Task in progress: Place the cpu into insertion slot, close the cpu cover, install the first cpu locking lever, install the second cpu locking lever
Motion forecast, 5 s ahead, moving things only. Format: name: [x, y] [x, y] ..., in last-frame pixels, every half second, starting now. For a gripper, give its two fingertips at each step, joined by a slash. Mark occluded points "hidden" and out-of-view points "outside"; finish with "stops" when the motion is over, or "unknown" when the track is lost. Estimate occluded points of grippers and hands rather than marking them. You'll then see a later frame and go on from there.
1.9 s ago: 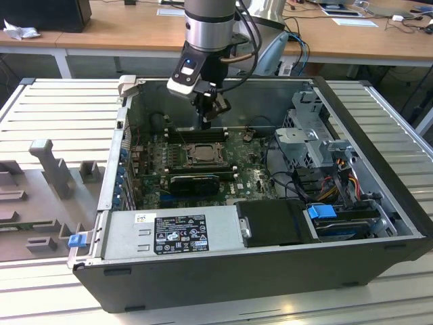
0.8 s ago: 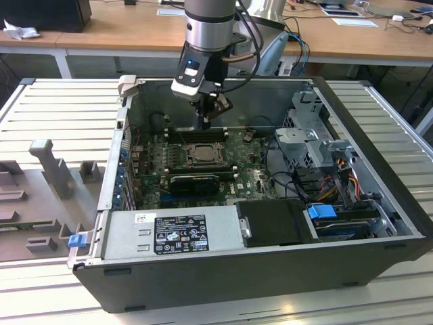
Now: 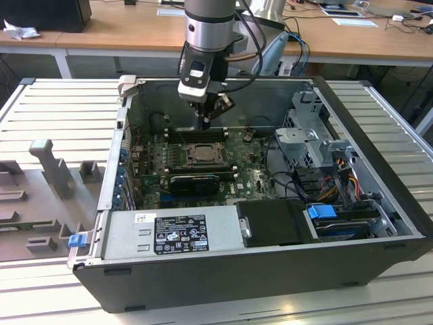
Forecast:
gripper: [204, 129]/[204, 129] [204, 130]/[204, 129] [204, 130]/[203, 130] [203, 130]/[203, 130] [203, 130]/[203, 130] [203, 131]/[203, 131] [203, 131]/[203, 131] [203, 131]/[202, 131] [203, 132]/[202, 132] [200, 132]/[200, 132] [191, 132]/[191, 132]

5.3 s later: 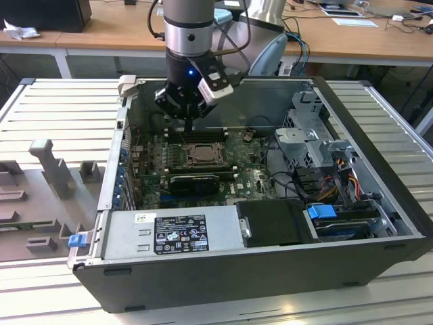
metal cpu locking lever: [179, 134] [179, 134] [179, 134] [179, 134] [179, 134] [182, 134] [187, 136] [193, 137] [198, 138] stops
gripper: [188, 133]/[187, 133] [179, 133]/[179, 133] [172, 134]/[172, 134] [169, 134]/[168, 134] [169, 131]/[169, 131] [169, 128]/[169, 128] [175, 127]/[175, 127] [190, 127]/[190, 127] [199, 128]/[199, 128] [200, 128]/[200, 128] [201, 132]/[201, 132]

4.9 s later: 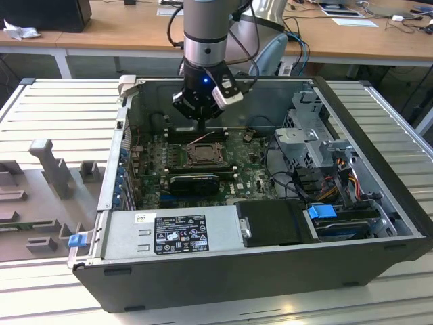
gripper: [201, 132]/[201, 132] [202, 134]/[201, 134] [203, 135]/[203, 135] [206, 135]/[205, 135] [208, 136]/[208, 136] [209, 138]/[209, 138] [209, 139]/[209, 139] stops

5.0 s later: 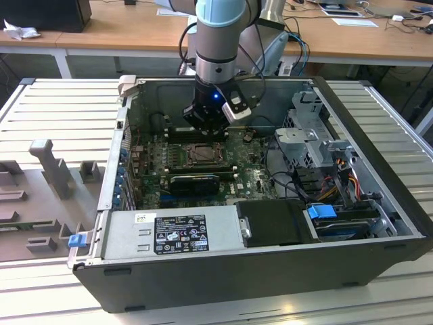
gripper: [209, 142]/[209, 142] [209, 142]/[209, 143] [210, 141]/[209, 141] [210, 138]/[210, 138] [210, 140]/[210, 140] [210, 140]/[210, 140] [210, 142]/[210, 142] [211, 137]/[210, 137] [211, 133]/[211, 133] [212, 137]/[212, 137] [213, 146]/[213, 146]

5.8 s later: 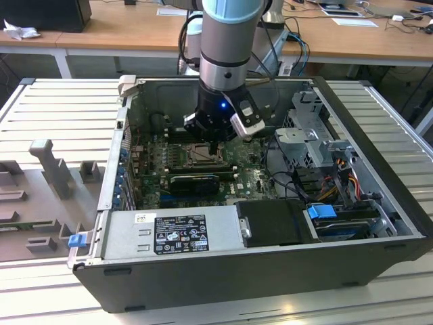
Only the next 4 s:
gripper: [213, 153]/[213, 153] [213, 157]/[212, 157] [209, 157]/[209, 157] [206, 160]/[206, 160] [203, 160]/[203, 160] [201, 160]/[201, 160] [199, 161]/[199, 161] [196, 162]/[196, 162] [192, 163]/[192, 163]

